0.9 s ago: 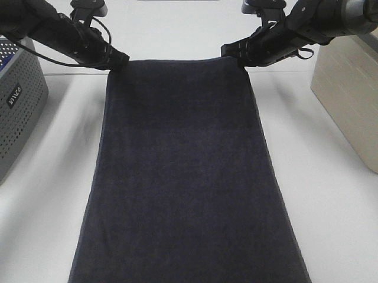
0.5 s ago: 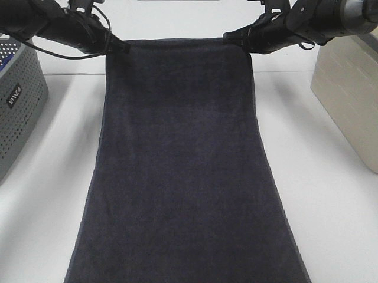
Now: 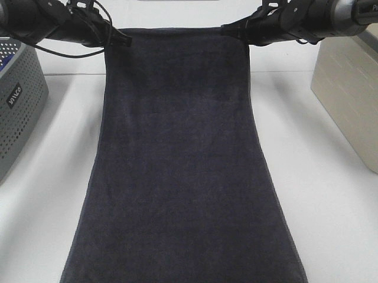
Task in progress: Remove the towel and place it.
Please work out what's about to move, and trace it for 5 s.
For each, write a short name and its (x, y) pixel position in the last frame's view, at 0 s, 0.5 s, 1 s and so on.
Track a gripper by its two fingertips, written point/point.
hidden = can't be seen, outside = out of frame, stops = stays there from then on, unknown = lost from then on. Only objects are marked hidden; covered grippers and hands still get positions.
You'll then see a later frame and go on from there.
dark navy towel: (181, 165) (181, 169) (181, 172) (180, 174) (180, 179) (180, 182) stops
left gripper: (131, 39)/(129, 45) (137, 48)/(135, 53) (136, 55)/(134, 60) (136, 61)/(134, 67) (138, 72)/(135, 77) (139, 79)/(136, 84) (137, 76)/(134, 81) (137, 64)/(134, 69) (142, 51)/(139, 58) (145, 68)/(141, 75) (144, 76)/(141, 83)
right gripper: (221, 28)/(223, 33) (219, 42)/(221, 47) (217, 47)/(219, 52) (216, 52)/(217, 56) (215, 59)/(217, 64) (214, 64)/(216, 68) (215, 63)/(217, 69) (215, 65)/(220, 71) (228, 81)/(247, 81) (238, 78)/(264, 75) (240, 73)/(267, 70)

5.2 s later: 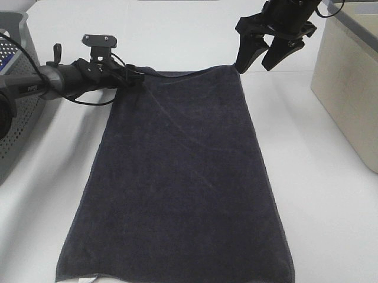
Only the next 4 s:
left gripper: (144, 74)/(142, 81) (145, 49)/(143, 56) (141, 21)/(139, 28) outside outside outside outside outside outside
right gripper: (240, 73)/(267, 70) (240, 70)/(268, 67) (249, 32)/(282, 34) outside outside outside outside outside outside

